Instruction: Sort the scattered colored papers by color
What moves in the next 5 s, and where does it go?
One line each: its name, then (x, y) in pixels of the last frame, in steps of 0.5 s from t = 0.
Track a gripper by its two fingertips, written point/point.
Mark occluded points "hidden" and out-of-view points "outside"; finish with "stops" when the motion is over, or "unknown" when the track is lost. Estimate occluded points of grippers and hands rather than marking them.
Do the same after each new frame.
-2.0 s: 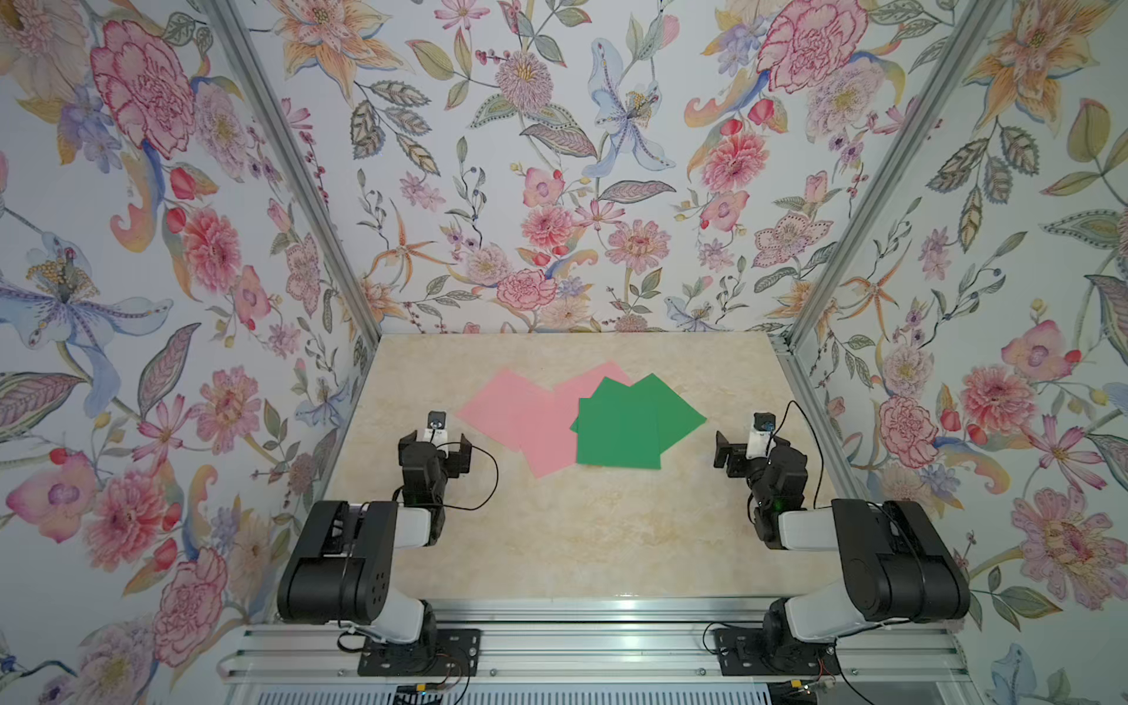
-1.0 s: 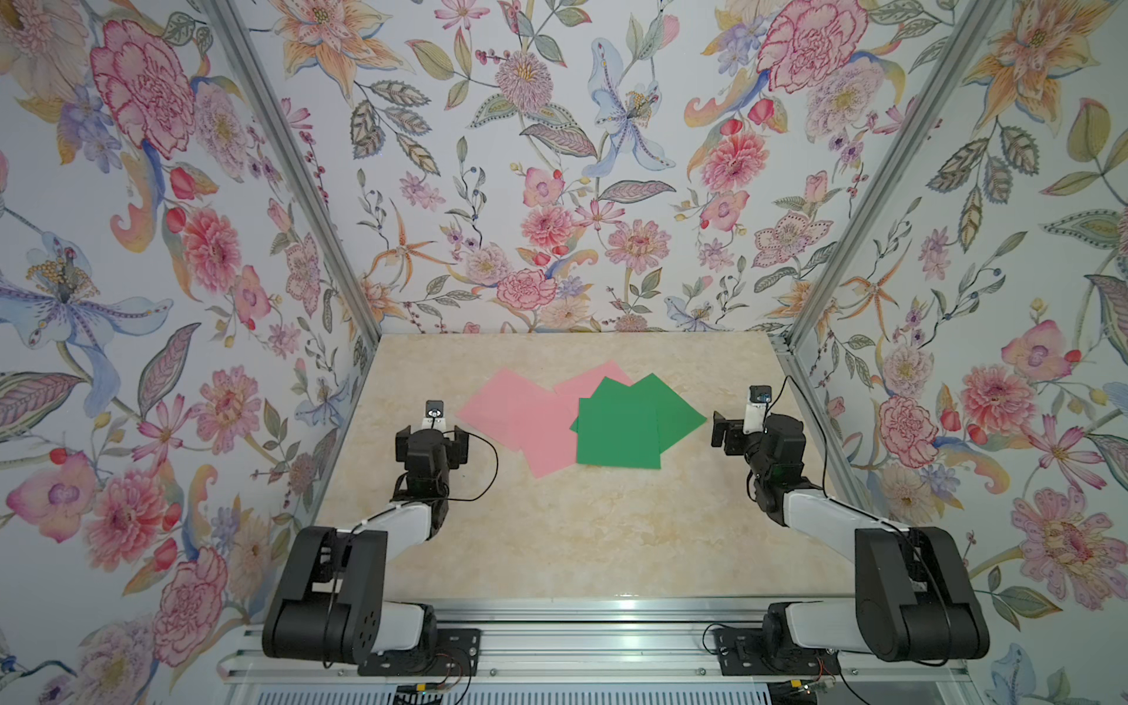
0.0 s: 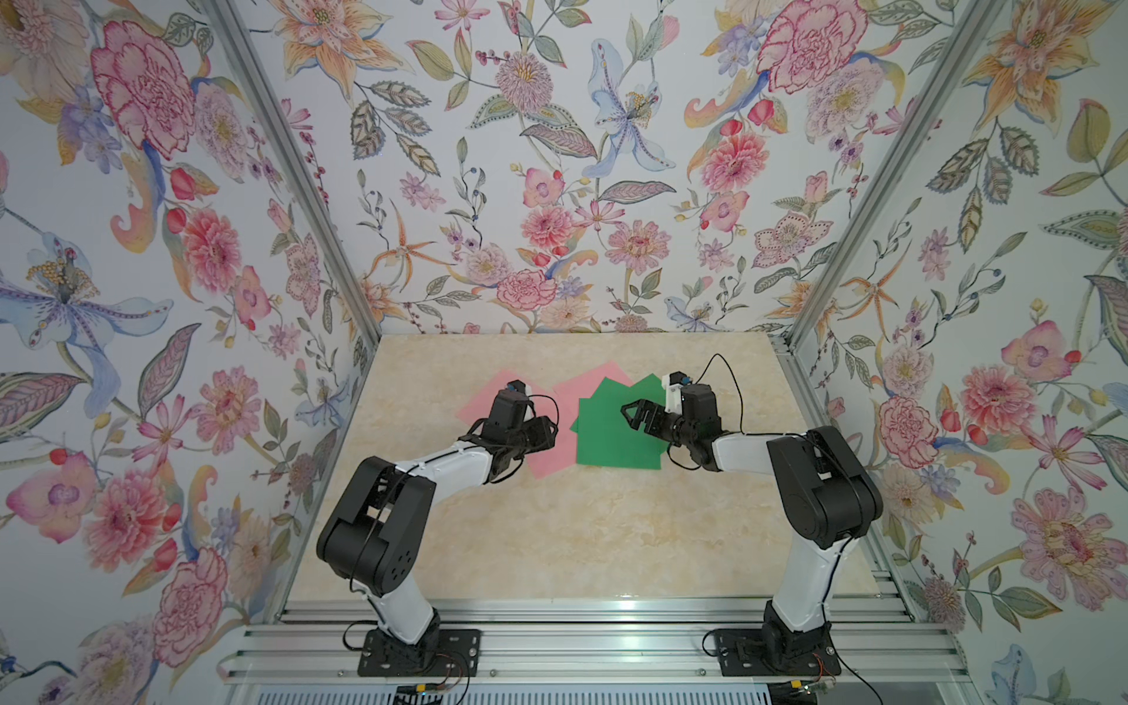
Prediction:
green paper sheet: (619, 432) (619, 432) (619, 432) (619, 432) (622, 430) (624, 428) (620, 427) (619, 427) (615, 427) (587, 417) (554, 495)
robot's left gripper: (543, 432)/(558, 429) (562, 439)/(579, 434) (570, 447)/(585, 440) (578, 444)/(594, 437) (588, 444)/(603, 438) (592, 436)/(607, 432) (590, 414)/(602, 411) (587, 414)/(590, 413) (589, 421)/(589, 421) (573, 394)/(573, 394) (524, 482)/(524, 482)
robot's right gripper: (622, 408)/(649, 419) (620, 410)/(649, 421) (622, 415)/(652, 427) (622, 415)/(652, 427) (622, 415)/(651, 427) (621, 414)/(650, 426) (620, 413)/(649, 425) (618, 412)/(647, 424) (617, 413)/(647, 424) (637, 367)/(674, 371) (601, 425)/(636, 426)

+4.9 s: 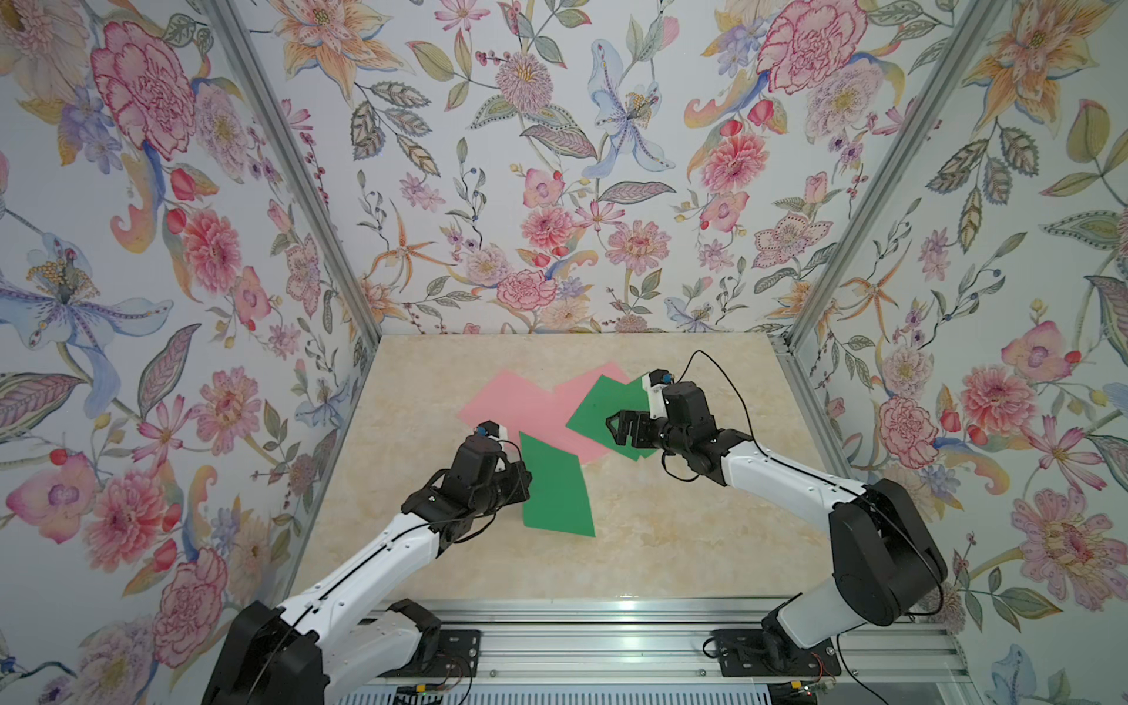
green paper sheet: (555, 488) (545, 536) (534, 536) (530, 532) stops
robot's left gripper: (530, 477)/(531, 477) (512, 522)/(512, 522) (503, 522)/(503, 522) (497, 522)/(497, 522) (496, 518)/(497, 518) (464, 482)/(482, 479) (525, 439)/(540, 438) (576, 410)/(588, 408) (594, 406)/(605, 404) stops
robot's right gripper: (607, 421)/(643, 422) (564, 452)/(596, 451) (538, 486)/(569, 483) (529, 492)/(561, 490) (525, 494)/(556, 492) (527, 493)/(559, 491) (583, 396)/(617, 398) (658, 403)/(690, 414) stops

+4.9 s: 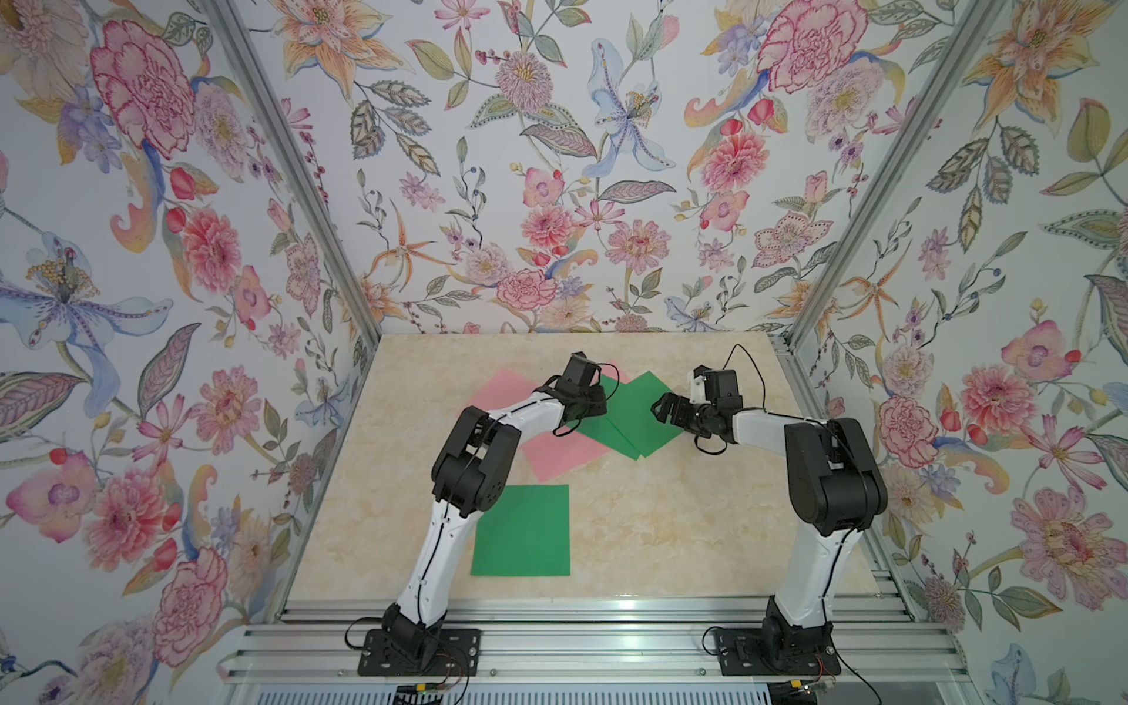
green paper sheet: (617, 416) (617, 416) (623, 417) (626, 418) (626, 418) (623, 417) (612, 442) (580, 508) (562, 535) (549, 538) (538, 536)
robot's left gripper: (594, 403)/(604, 401) (594, 403)/(605, 401) (600, 405)/(609, 403) (604, 409)/(611, 406) (604, 411)/(605, 410) (616, 399)/(616, 399) (592, 411)/(592, 411) (548, 481)/(548, 481) (533, 494)/(533, 494) (516, 496)/(516, 496) (508, 497)/(508, 497)
robot's right gripper: (653, 408)/(684, 420) (653, 408)/(684, 420) (653, 407)/(684, 420) (652, 407)/(682, 419) (652, 406)/(682, 418) (658, 393)/(690, 405) (672, 403)/(708, 412) (628, 438)/(662, 442) (604, 465)/(638, 465) (589, 480)/(623, 477) (573, 486)/(606, 483)

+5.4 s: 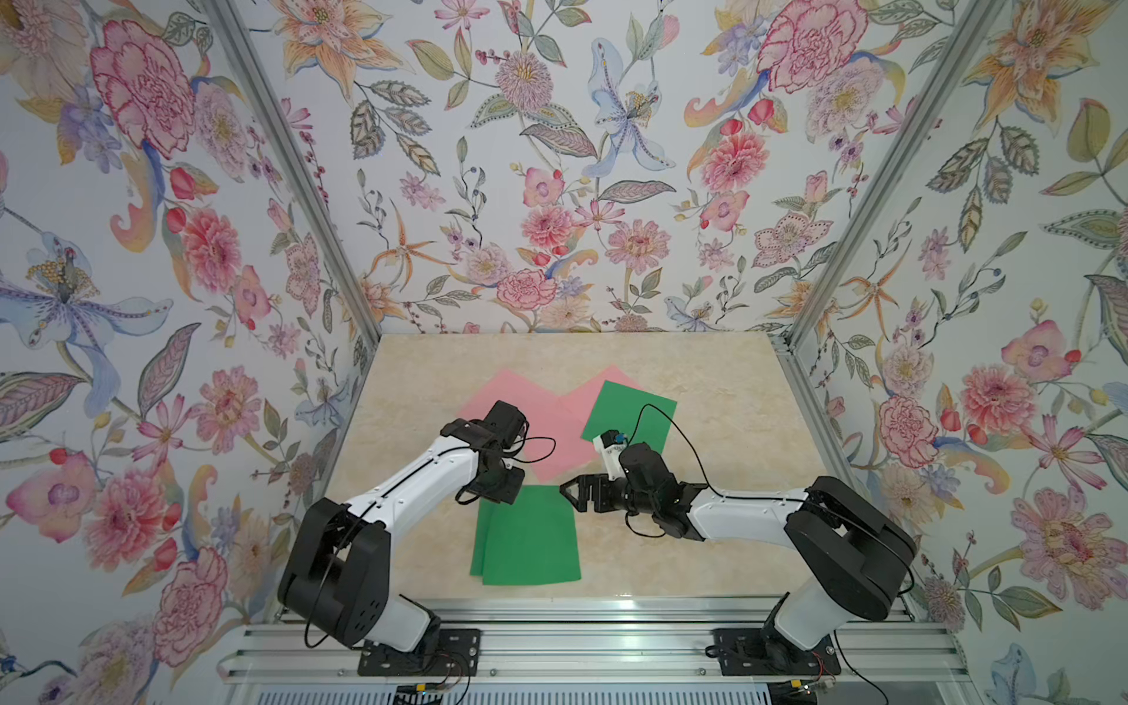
robot's left gripper: (502, 494)/(502, 494) (502, 487)/(502, 487) (501, 486)/(501, 486) (501, 485)/(501, 485) (499, 483)/(499, 483) (500, 481)/(500, 481) (501, 482)/(501, 482) (500, 485)/(501, 485) (475, 454)/(498, 460) (501, 414)/(525, 414) (557, 417)/(577, 415)
robot's right gripper: (561, 489)/(592, 486) (553, 491)/(583, 488) (548, 493)/(578, 490) (547, 494)/(577, 491) (542, 498)/(571, 494) (534, 499)/(564, 495) (533, 501)/(563, 496) (533, 500)/(564, 496) (533, 500)/(564, 495) (570, 418)/(603, 416) (641, 381)/(673, 388)

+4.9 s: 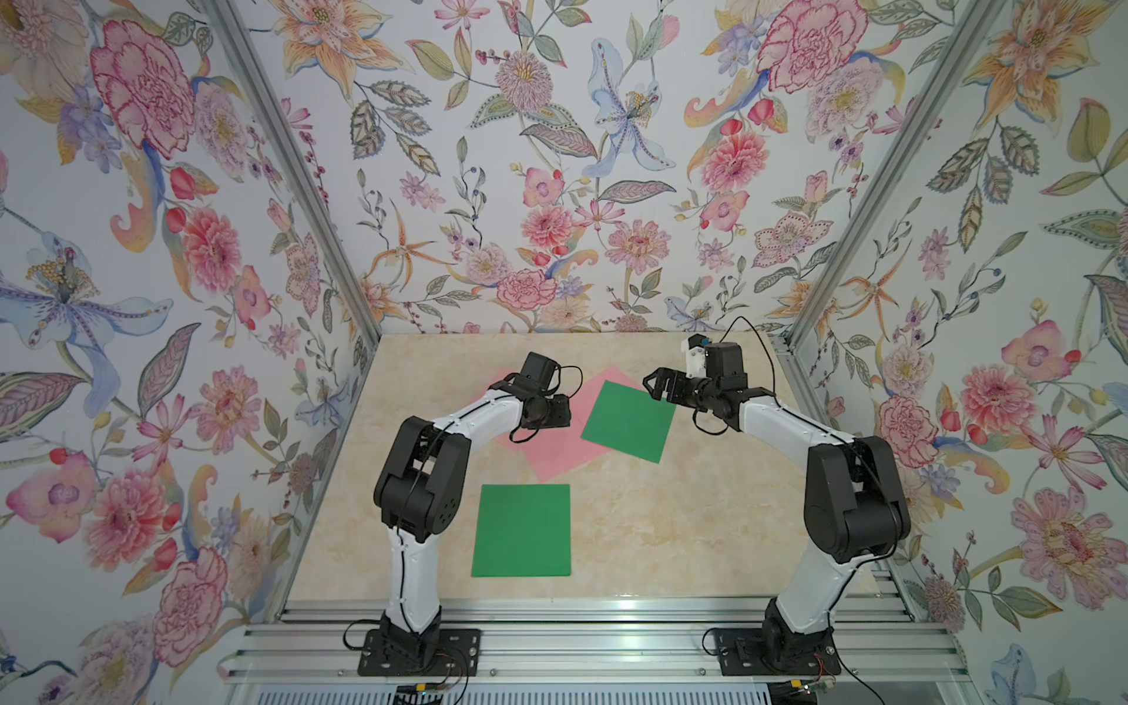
robot's left gripper: (551, 418)/(572, 416) (573, 414)/(593, 412) (575, 418)/(594, 416) (575, 420)/(595, 417) (579, 429)/(598, 426) (583, 432)/(603, 429) (582, 434)/(602, 431) (586, 434)/(605, 429) (596, 429)/(614, 423) (605, 419)/(623, 415) (606, 410)/(622, 406)

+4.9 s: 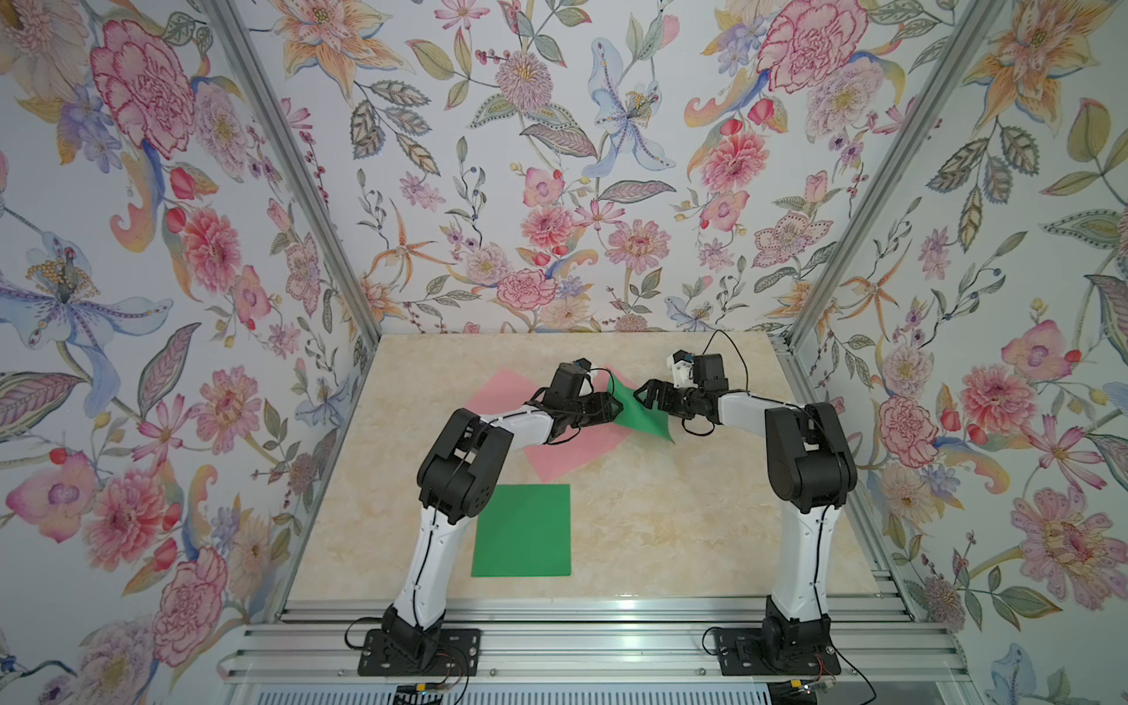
green paper sheet: (641, 407) (643, 411) (637, 413) (632, 416) (630, 418) (627, 417) (615, 425) (598, 441) (576, 506) (548, 523) (536, 526)
robot's left gripper: (606, 410)/(622, 406) (616, 404)/(633, 401) (609, 401)/(625, 401) (622, 405)/(634, 409) (604, 409)/(613, 412) (610, 407)/(610, 407) (605, 386)/(605, 386) (581, 430)/(581, 430) (560, 492)/(560, 492) (528, 512)/(528, 512) (516, 509)/(517, 509)
robot's right gripper: (634, 395)/(662, 404) (634, 395)/(661, 403) (633, 395)/(661, 403) (632, 394)/(660, 402) (630, 393)/(658, 401) (630, 393)/(657, 400) (633, 379)/(665, 383) (657, 400)/(691, 405) (604, 452)/(635, 453) (576, 484)/(608, 481) (557, 496)/(588, 491)

